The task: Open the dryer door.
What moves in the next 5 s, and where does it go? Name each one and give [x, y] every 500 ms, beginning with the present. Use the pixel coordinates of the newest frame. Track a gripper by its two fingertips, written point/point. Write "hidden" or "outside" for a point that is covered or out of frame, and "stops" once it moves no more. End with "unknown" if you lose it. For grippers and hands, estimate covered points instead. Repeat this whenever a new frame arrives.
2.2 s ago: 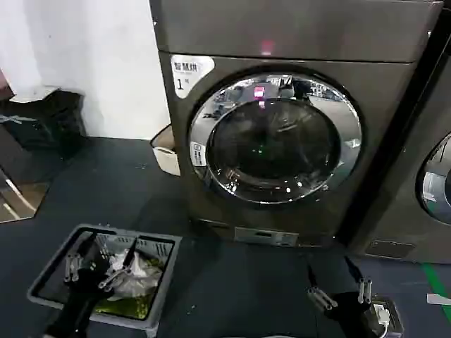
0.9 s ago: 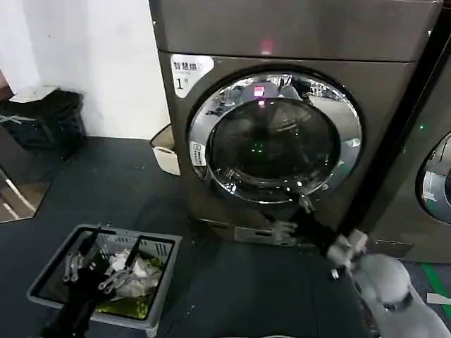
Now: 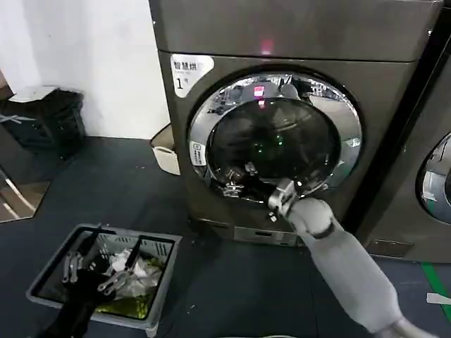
round glass dryer door with chrome rim: [276, 139] [276, 139] [275, 140] [274, 146] [273, 154] [278, 166] [284, 176] [286, 181] [287, 183] [296, 190] [334, 215]
left gripper: [100, 227]/[141, 235] [99, 228]/[140, 235] [97, 230]/[139, 236] [95, 223]/[133, 230] [91, 210]/[124, 218] [104, 195]/[131, 204] [129, 185]/[151, 197] [165, 185]/[182, 203] [198, 191]/[213, 213] [228, 200]/[241, 227] [268, 213]/[282, 245]
right gripper: [210, 184]/[233, 162] [197, 179]/[217, 158] [190, 178]/[210, 157] [194, 197]/[209, 171] [206, 227]/[213, 192] [223, 257]/[223, 219] [246, 282]/[244, 242] [286, 283]/[288, 244] [345, 253]/[355, 224] [398, 225]/[418, 206] outside

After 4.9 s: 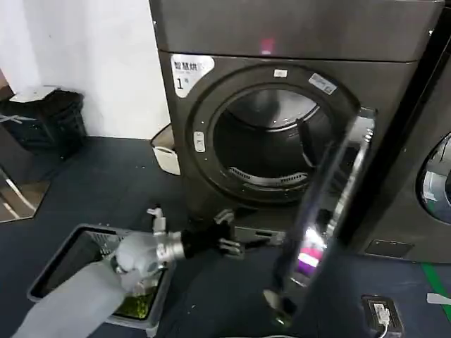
round glass dryer door with chrome rim: [325, 212] [372, 225] [400, 222] [416, 218] [421, 210] [426, 202] [428, 196] stops
left gripper: [257, 210]/[271, 240] [310, 227]/[327, 263] [352, 228]/[369, 265] [391, 223]/[410, 259] [381, 210]/[402, 241] [371, 196]/[393, 223] [369, 191]/[393, 223] [354, 189]/[375, 223] [259, 207]/[275, 240] [198, 225]/[206, 258] [151, 237]/[152, 272]

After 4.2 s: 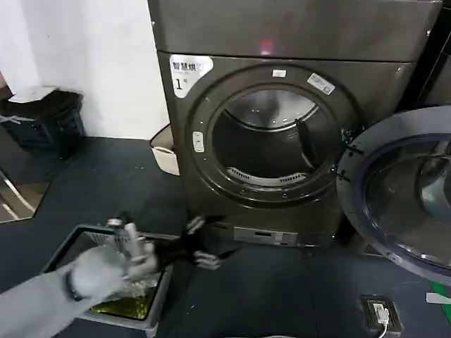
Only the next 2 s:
left gripper: [225, 217]/[238, 250] [179, 230]/[184, 264] [133, 243]/[130, 277] [95, 253]/[86, 288] [89, 253]/[82, 289]

